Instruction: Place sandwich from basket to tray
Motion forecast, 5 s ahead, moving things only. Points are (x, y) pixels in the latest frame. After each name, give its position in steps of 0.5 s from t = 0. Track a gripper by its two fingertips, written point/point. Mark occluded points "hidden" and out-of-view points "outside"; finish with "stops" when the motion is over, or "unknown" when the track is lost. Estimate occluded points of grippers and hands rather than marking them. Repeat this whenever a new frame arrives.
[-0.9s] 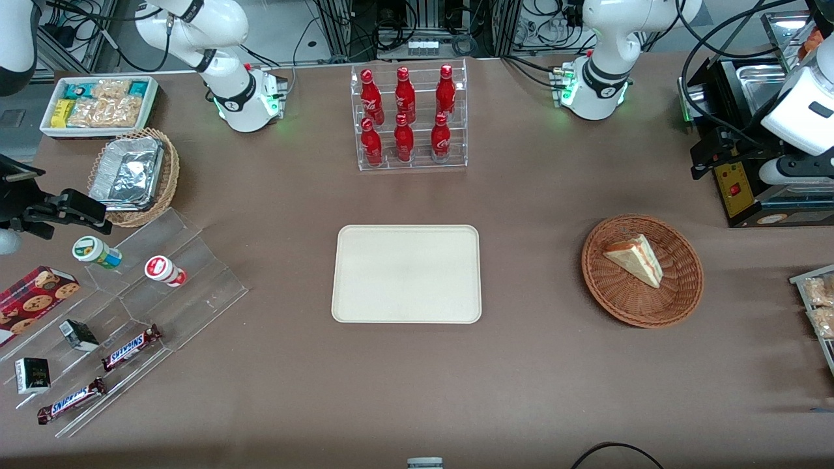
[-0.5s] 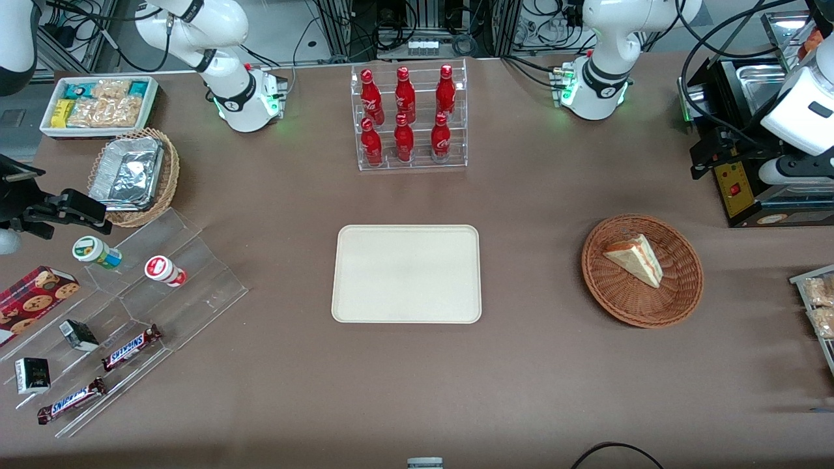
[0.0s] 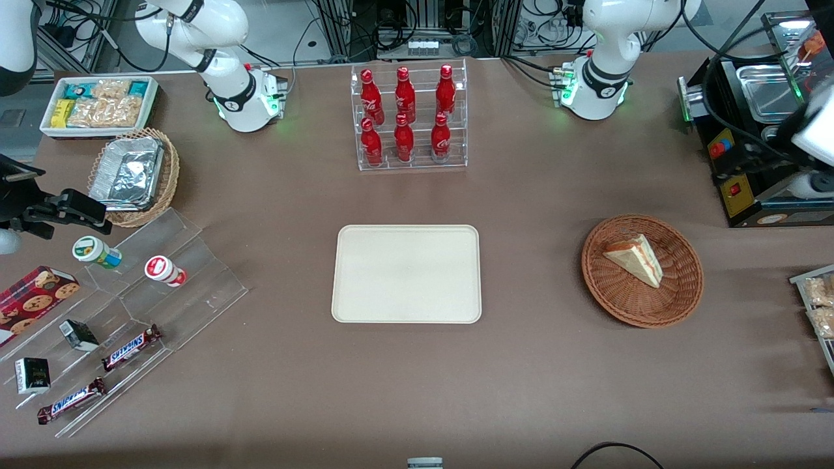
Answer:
triangular sandwich: (635, 259) (635, 259) (635, 259) (635, 259) (635, 259) (635, 259) (637, 259) (598, 267) (519, 273) (464, 269) (448, 266)
gripper: (717, 181)/(773, 176) (747, 213)/(794, 198) (714, 252)/(744, 226) (662, 267)/(679, 237) (636, 269)/(651, 241) (629, 265)/(639, 246) (640, 250)/(645, 243) (587, 260)/(594, 254) (510, 265)/(518, 261) (452, 260)/(460, 258) (446, 256)/(454, 255)

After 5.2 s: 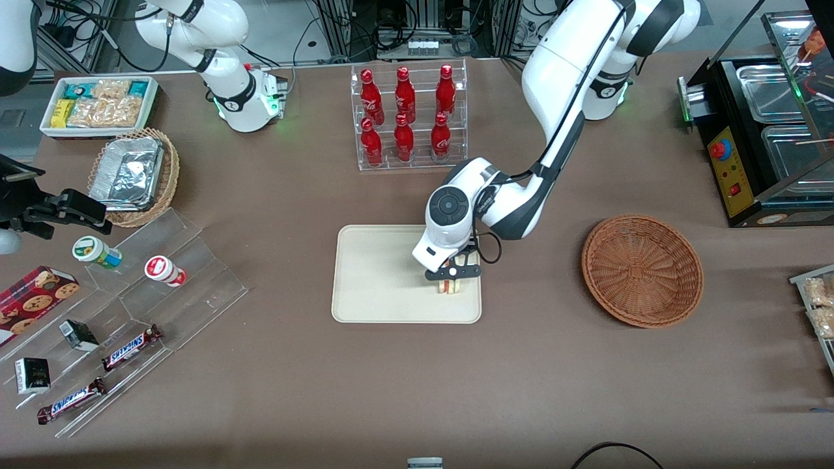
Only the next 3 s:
gripper: (445, 257)/(455, 256) (430, 263)/(460, 260) (471, 256)/(511, 245) (564, 240)/(608, 228) (642, 212)/(692, 205) (673, 181)/(729, 174) (683, 180)/(738, 173)

